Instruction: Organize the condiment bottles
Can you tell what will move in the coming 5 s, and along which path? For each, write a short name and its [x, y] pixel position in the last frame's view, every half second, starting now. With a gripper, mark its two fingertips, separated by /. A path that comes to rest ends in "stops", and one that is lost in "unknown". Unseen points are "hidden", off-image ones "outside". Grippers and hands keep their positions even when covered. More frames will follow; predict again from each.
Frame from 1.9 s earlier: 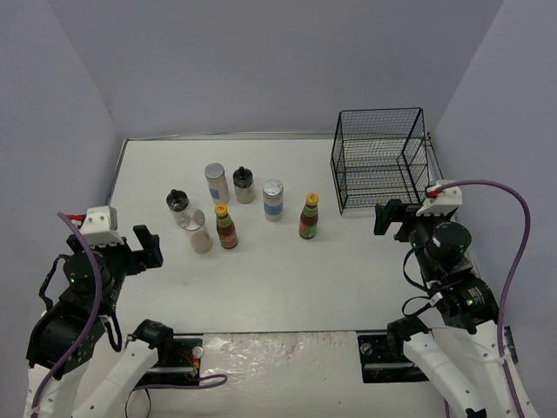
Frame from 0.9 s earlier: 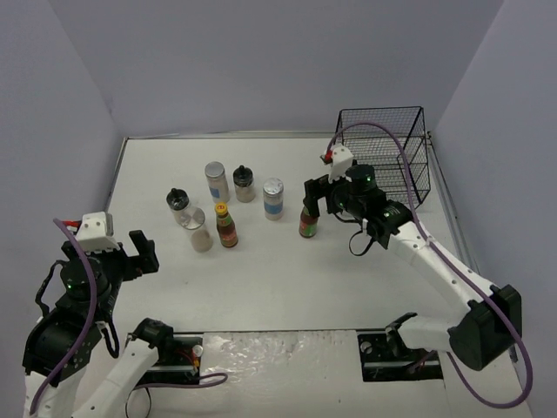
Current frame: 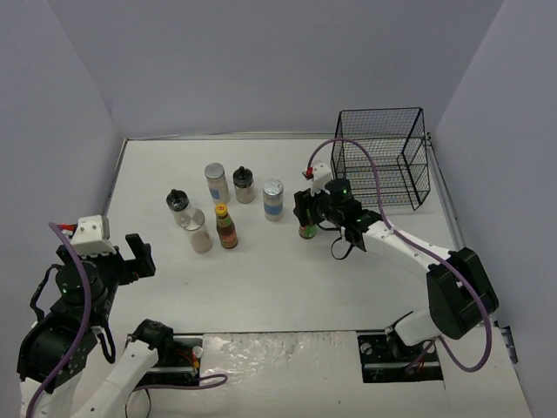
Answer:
green-label sauce bottle: [309, 217] [312, 219] [363, 153] [399, 112] [399, 113] [394, 127] [388, 141] stops
robot's left gripper: [109, 251]/[149, 245] [109, 251]/[149, 245] [110, 251]/[150, 244] [115, 255]/[153, 246] [115, 256]/[153, 246] [116, 254]/[154, 244] [118, 255]/[155, 245] [119, 255]/[156, 245] [122, 248]/[159, 238] [123, 251]/[160, 241] [123, 254]/[159, 244]
robot's right gripper: [294, 212]/[308, 204] [303, 204]/[311, 199] [369, 91]/[381, 89] [394, 94]/[404, 94] [396, 87]/[406, 87] [391, 107]/[400, 107] [384, 123]/[397, 123] [379, 120]/[407, 119] [291, 175]/[316, 156] [226, 246]/[243, 222] [210, 232]/[227, 210]

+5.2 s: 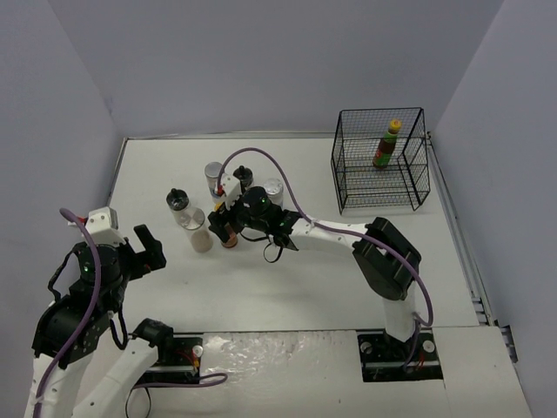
red-label sauce bottle: [225, 226] [229, 228] [253, 216] [317, 158] [373, 118] [376, 113] [369, 120] [362, 145] stops
robot's left gripper: [123, 255]/[160, 244] [124, 256]/[161, 245] [126, 256]/[162, 246] [131, 251]/[167, 241] [133, 250]/[169, 240] [137, 250]/[172, 240] [139, 249]/[173, 239] [139, 252]/[173, 241] [138, 254]/[173, 243] [139, 251]/[174, 242] [141, 252]/[176, 246]
robot's right gripper: [208, 230]/[223, 210] [212, 223]/[219, 215] [237, 228]/[244, 220] [318, 137]/[329, 133] [367, 104]/[378, 104] [372, 93]/[383, 93] [363, 110]/[373, 109] [357, 131]/[366, 130] [350, 124]/[375, 121] [304, 144]/[331, 130] [260, 205]/[282, 188]

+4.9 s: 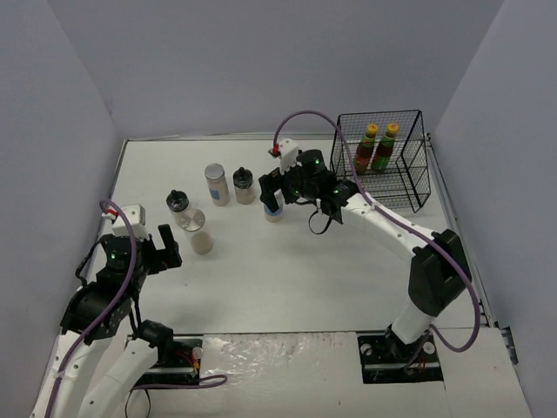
silver-lid jar with blue band: [273, 200] [273, 200] [283, 194] [383, 140] [412, 144] [415, 149] [407, 163] [405, 166] hidden [405, 166] [405, 166]
robot's right gripper: [261, 198]/[283, 181] [260, 204]/[278, 190] [269, 195]/[282, 187] [372, 125]/[391, 124] [411, 134]/[428, 137] [411, 135]/[427, 138] [403, 150]/[418, 153] [394, 150]/[420, 156] [370, 127]/[401, 129] [249, 201]/[270, 181] [200, 241]/[212, 215]

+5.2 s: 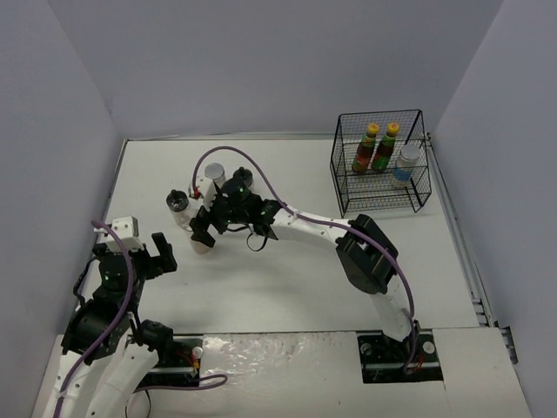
silver-lid jar of beige grains: [198, 231] [197, 230] [221, 226] [264, 210] [364, 140] [377, 147] [386, 155] [390, 160] [389, 159] stops
robot's right gripper: [190, 239]/[202, 213] [184, 241]/[194, 219] [186, 235]/[193, 219] [242, 214]/[253, 199] [351, 129]/[372, 124] [375, 132]/[396, 132] [375, 137]/[394, 137] [384, 144]/[403, 146] [382, 143]/[400, 144] [382, 144]/[400, 145] [378, 141]/[397, 141]

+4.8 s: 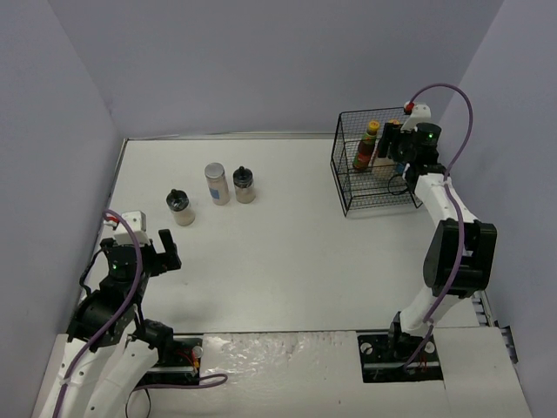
silver-lid jar with blue patch label: [217, 184] [217, 184] [217, 184] [217, 184] [217, 184] [217, 184] [217, 184] [217, 184] [217, 184] [221, 191] [240, 216]
robot's left gripper: [139, 251]/[174, 246] [139, 252]/[174, 246] [139, 252]/[174, 246] [139, 252]/[174, 246] [139, 252]/[174, 246] [141, 251]/[176, 246] [145, 245]/[180, 240] [192, 175]/[222, 172] [204, 166]/[230, 165] [209, 176]/[224, 176] [245, 201]/[260, 203]
robot's right gripper: [380, 142]/[398, 142] [375, 142]/[393, 141] [374, 153]/[392, 153] [379, 153]/[397, 154] [376, 155]/[400, 157] [350, 150]/[379, 149] [268, 176]/[291, 158] [284, 194]/[309, 178] [294, 198]/[319, 183] [295, 197]/[320, 182] [302, 203]/[328, 189]

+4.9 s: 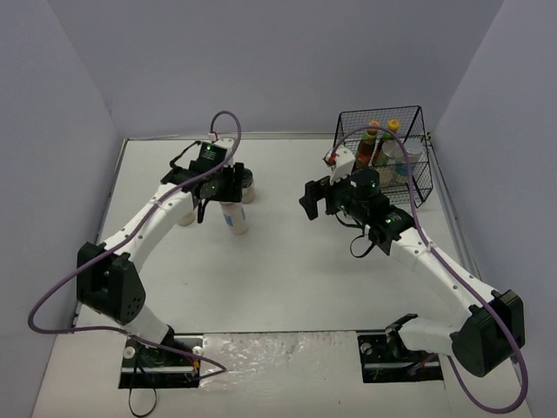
silver-lid jar with blue patch label: [233, 212] [265, 232] [273, 237] [273, 237] [291, 211] [309, 184] [369, 131] [369, 135] [369, 140] [364, 151] [359, 168]
robot's left gripper: [226, 195]/[242, 196] [266, 216]/[281, 220] [252, 204]/[282, 211] [167, 221]/[201, 218] [137, 250]/[172, 243] [139, 251]/[174, 244] stops
robot's right gripper: [300, 201]/[326, 187] [306, 205]/[333, 192] [303, 211]/[328, 196] [271, 237]/[290, 216] [261, 248]/[277, 228] [278, 225]/[290, 215] [359, 126]/[377, 125] [366, 123]/[383, 124] [366, 134]/[383, 135] [359, 149]/[375, 149] [349, 153]/[372, 154]

